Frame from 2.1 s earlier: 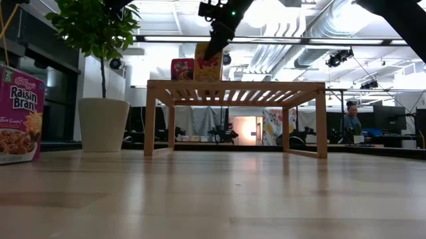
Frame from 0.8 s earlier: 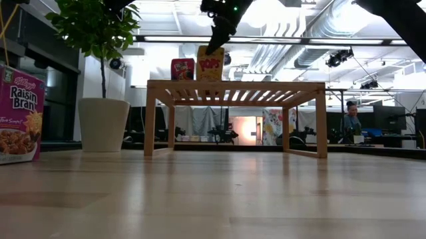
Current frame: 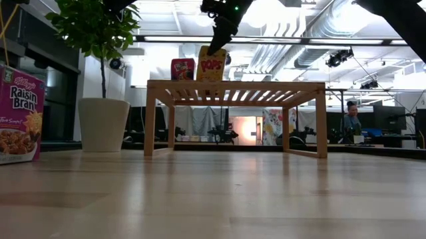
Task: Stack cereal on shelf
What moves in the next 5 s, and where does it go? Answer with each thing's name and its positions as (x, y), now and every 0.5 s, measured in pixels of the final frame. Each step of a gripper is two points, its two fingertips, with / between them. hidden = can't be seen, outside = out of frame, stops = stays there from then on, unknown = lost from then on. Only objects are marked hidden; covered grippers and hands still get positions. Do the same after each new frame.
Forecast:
robot's right gripper: (209, 54)/(209, 53) (214, 54)/(214, 53) (210, 50)/(211, 49) (208, 50)/(210, 49) (210, 50)/(211, 51) (209, 50)/(210, 50) (209, 50)/(209, 50) (209, 50)/(210, 50) (207, 46)/(208, 45) (226, 10)/(225, 20) (256, 9)/(248, 30)

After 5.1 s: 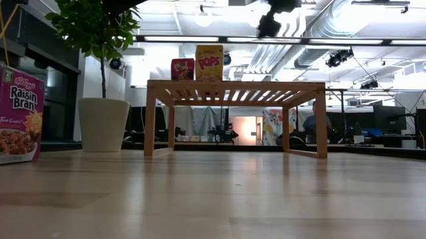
robot's left gripper: outside outside outside (48, 11)/outside (34, 12)/(43, 2) (33, 17)/(50, 1) outside/(20, 41) (7, 46)/(40, 40) (5, 56)/(39, 55) outside/(30, 80) outside/(27, 85)
robot's right gripper: (269, 18)/(261, 37) outside/(292, 14) outside/(304, 1) outside/(300, 6) outside/(300, 6) outside/(299, 10) stops

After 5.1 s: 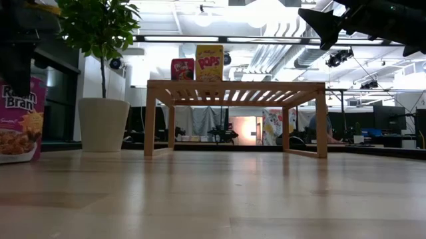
purple Raisin Bran cereal box: (19, 114) (102, 31) (179, 2) (209, 2) (209, 10) (210, 17) (220, 20) (235, 30) (249, 41) (248, 53) (241, 63)
robot's left gripper: (1, 82)/(25, 81) outside outside outside outside outside outside outside outside stops
robot's right gripper: outside/(299, 10) outside/(302, 1) outside outside (229, 11)/(224, 31) (210, 8)/(209, 26) (214, 20)/(212, 27) (257, 35)/(253, 41) (264, 34)/(266, 37) (239, 57)/(239, 61) (240, 74)/(240, 77)

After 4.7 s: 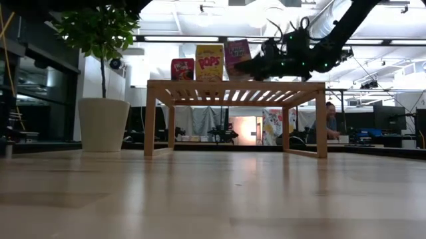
purple Raisin Bran cereal box: (239, 60) (242, 64) (240, 70) stops
robot's right gripper: (236, 66)/(235, 69) (238, 73)/(238, 76) (237, 79)/(237, 81) (237, 80)/(237, 83) (236, 81)/(238, 85) (242, 81)/(242, 86) (243, 82)/(243, 87) (247, 83)/(247, 87) (258, 84)/(257, 89) (272, 72)/(269, 80) (313, 8)/(301, 38)

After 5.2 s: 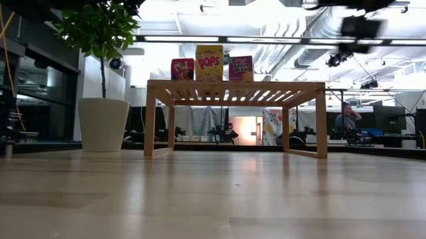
robot's right gripper: outside/(356, 30) outside outside outside outside stops

